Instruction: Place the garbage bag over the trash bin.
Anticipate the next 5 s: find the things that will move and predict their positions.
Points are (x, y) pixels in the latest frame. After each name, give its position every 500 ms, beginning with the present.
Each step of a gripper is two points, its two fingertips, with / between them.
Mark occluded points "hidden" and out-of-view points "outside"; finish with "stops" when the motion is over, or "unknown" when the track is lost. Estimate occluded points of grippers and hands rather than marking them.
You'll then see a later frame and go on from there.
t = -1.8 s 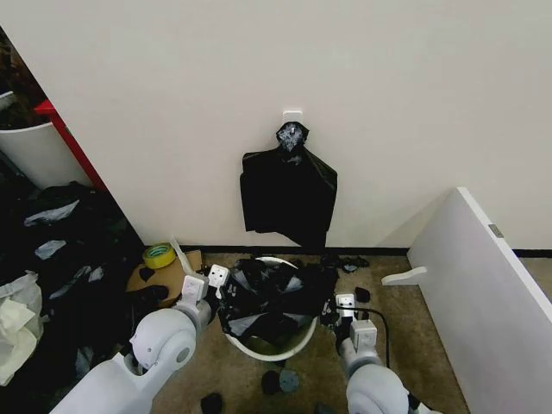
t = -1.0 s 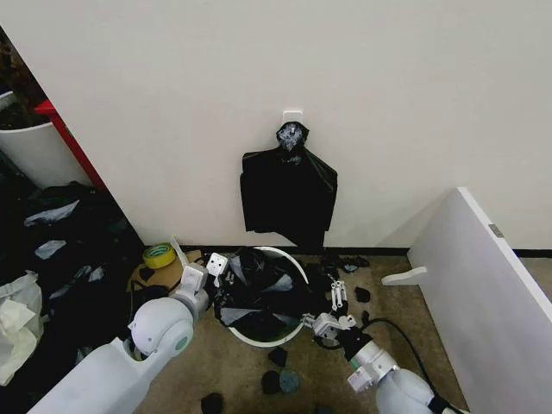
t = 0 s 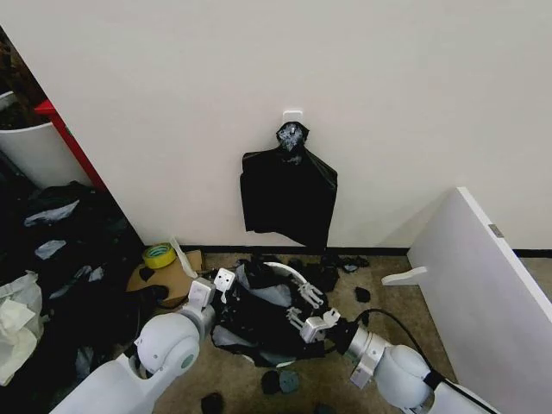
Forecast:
black garbage bag: (268, 313) (267, 320) (269, 322) (278, 315) (273, 299) (272, 285) (270, 285) (271, 288) (274, 290) (276, 289) (279, 289)
white round trash bin: (270, 314) (272, 327) (273, 337) (279, 334) (272, 310) (269, 293) (271, 285) (274, 284) (276, 288) (277, 289) (280, 291)
robot's left gripper: (241, 282)/(242, 283) (242, 294)/(244, 294) (245, 297)/(247, 299) (256, 286)/(257, 287) (252, 257)/(253, 258) (248, 245)/(249, 246) (243, 244)/(245, 244) (247, 252)/(248, 252) (246, 256)/(246, 256) (247, 260)/(248, 260) (244, 262)/(244, 262)
robot's right gripper: (277, 282)/(271, 295) (272, 288)/(272, 289) (303, 270)/(303, 271) (320, 277)/(320, 277) (308, 290)/(308, 290) (317, 279)/(308, 285) (327, 264)/(304, 277) (335, 257)/(310, 269) (339, 241)/(318, 250) (358, 225)/(337, 231) (334, 246)/(300, 266)

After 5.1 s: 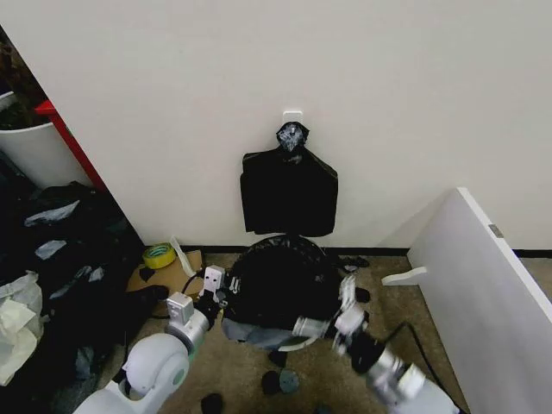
black garbage bag: (280, 289) (281, 289) (279, 288) (276, 286) (264, 286) (270, 286) (269, 285) (267, 285) (266, 280) stops
white round trash bin: (282, 292) (283, 292) (281, 291) (279, 288) (270, 280) (273, 283) (271, 284) (269, 285) (268, 281) stops
robot's left gripper: (244, 264)/(244, 264) (243, 267)/(243, 267) (239, 266)/(239, 266) (235, 264)/(235, 264) (228, 258)/(228, 258) (229, 266)/(229, 266) (232, 268)/(232, 268) (225, 262)/(225, 262) (226, 261)/(226, 261) stops
robot's right gripper: (325, 255)/(291, 281) (286, 314)/(264, 363) (282, 322)/(269, 351) (276, 337)/(274, 342) (275, 359)/(275, 359) (302, 328)/(302, 328) (327, 298)/(327, 298) (352, 259)/(342, 263) (338, 264)/(317, 277) (327, 284)/(310, 296) (324, 285)/(321, 287)

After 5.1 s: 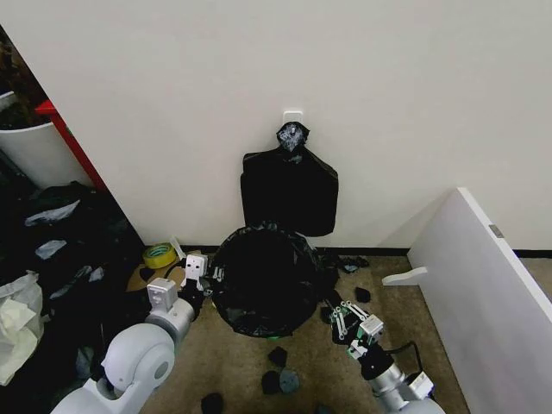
black garbage bag: (268, 280) (274, 284) (279, 285) (289, 297) (298, 296) (300, 295) (301, 296) (302, 298) stops
white round trash bin: (268, 280) (273, 282) (279, 282) (289, 295) (298, 294) (300, 293) (300, 294) stops
robot's left gripper: (226, 257)/(226, 257) (230, 258)/(230, 258) (235, 259)/(235, 259) (249, 273)/(249, 273) (258, 271)/(258, 271) (258, 270)/(259, 270) (258, 271)/(259, 271) (259, 273)/(259, 273) (257, 273)/(257, 273) (260, 267)/(260, 267) (259, 267)/(259, 267)
robot's right gripper: (322, 286)/(322, 286) (335, 278)/(335, 278) (342, 273)/(337, 274) (355, 240)/(332, 242) (301, 280)/(289, 284) (295, 275)/(294, 275) (298, 259)/(298, 259) (311, 256)/(311, 256) (289, 273)/(288, 273) (294, 291)/(294, 291) (298, 280)/(298, 280)

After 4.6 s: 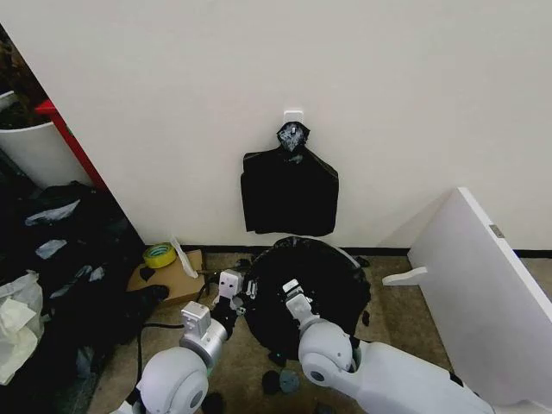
black garbage bag: (305, 298) (305, 300) (305, 302) (305, 304) (305, 304) (305, 304) (304, 304) (303, 304) (298, 298) (290, 291) (278, 295)
white round trash bin: (303, 296) (303, 298) (303, 299) (304, 301) (304, 300) (304, 300) (303, 299) (302, 298) (298, 293) (291, 285) (281, 280)
robot's left gripper: (260, 267)/(260, 267) (258, 267)/(258, 267) (259, 270)/(259, 270) (261, 272)/(261, 272) (259, 270)/(259, 270) (261, 271)/(261, 271) (258, 268)/(258, 268) (256, 267)/(256, 267) (250, 264)/(251, 264) (245, 263)/(245, 263) (238, 257)/(238, 257)
robot's right gripper: (296, 288)/(296, 288) (295, 278)/(295, 278) (295, 257)/(295, 257) (311, 256)/(311, 256) (299, 273)/(299, 273) (310, 270)/(310, 270) (302, 290)/(302, 290) (288, 284)/(288, 284) (256, 259)/(251, 265) (289, 212)/(259, 236) (340, 206)/(307, 232)

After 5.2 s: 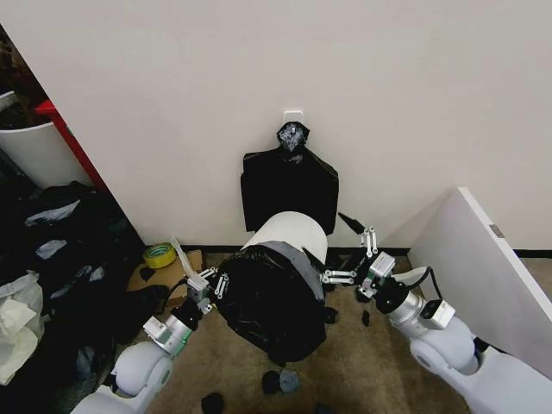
black garbage bag: (272, 299) (270, 298) (271, 296) (268, 282) (262, 265) (258, 255) (257, 250) (257, 244) (256, 245) (255, 242) (261, 240)
white round trash bin: (277, 279) (275, 277) (275, 276) (271, 273) (266, 266) (268, 256) (266, 251) (264, 245) (263, 245) (262, 242) (269, 239)
robot's left gripper: (236, 256)/(236, 256) (232, 252)/(232, 253) (237, 253)/(237, 253) (227, 253)/(227, 253) (223, 269)/(223, 268) (222, 267)/(222, 267) (231, 266)/(231, 266) (228, 264)/(228, 264) (225, 263)/(225, 262) (224, 259)/(224, 259) (231, 257)/(231, 257)
robot's right gripper: (337, 221)/(309, 253) (330, 237)/(305, 271) (342, 232)/(316, 261) (364, 201)/(326, 219) (335, 232)/(301, 258) (321, 246)/(288, 271) (335, 238)/(301, 251) (340, 246)/(308, 265) (351, 238)/(315, 259) (318, 267)/(289, 296) (313, 264)/(284, 290)

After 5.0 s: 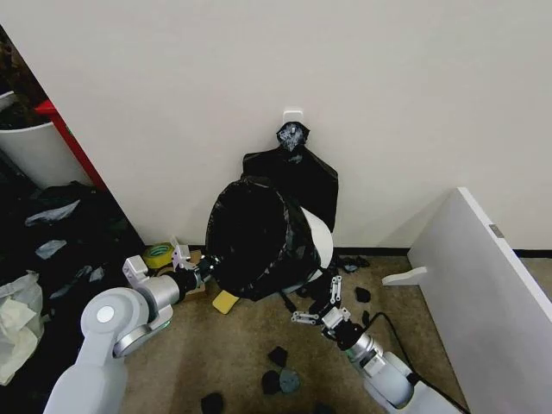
black garbage bag: (261, 240) (262, 238) (256, 240) (258, 268) (271, 306) (276, 317) stops
white round trash bin: (269, 239) (267, 237) (261, 240) (261, 269) (271, 309) (277, 319) stops
robot's left gripper: (231, 257)/(231, 257) (230, 256)/(230, 256) (226, 253)/(226, 253) (226, 279)/(226, 279) (235, 306)/(235, 306) (233, 318)/(239, 316) (216, 305)/(240, 298) (211, 301)/(241, 291) (202, 305)/(231, 294) (177, 223)/(217, 225) (158, 225)/(201, 227)
robot's right gripper: (313, 264)/(284, 290) (331, 253)/(301, 277) (326, 256)/(297, 284) (391, 225)/(353, 229) (367, 222)/(328, 231) (366, 224)/(328, 233) (369, 223)/(331, 231) (372, 225)/(333, 233) (373, 227)/(333, 235) (380, 222)/(340, 228) (423, 229)/(379, 228)

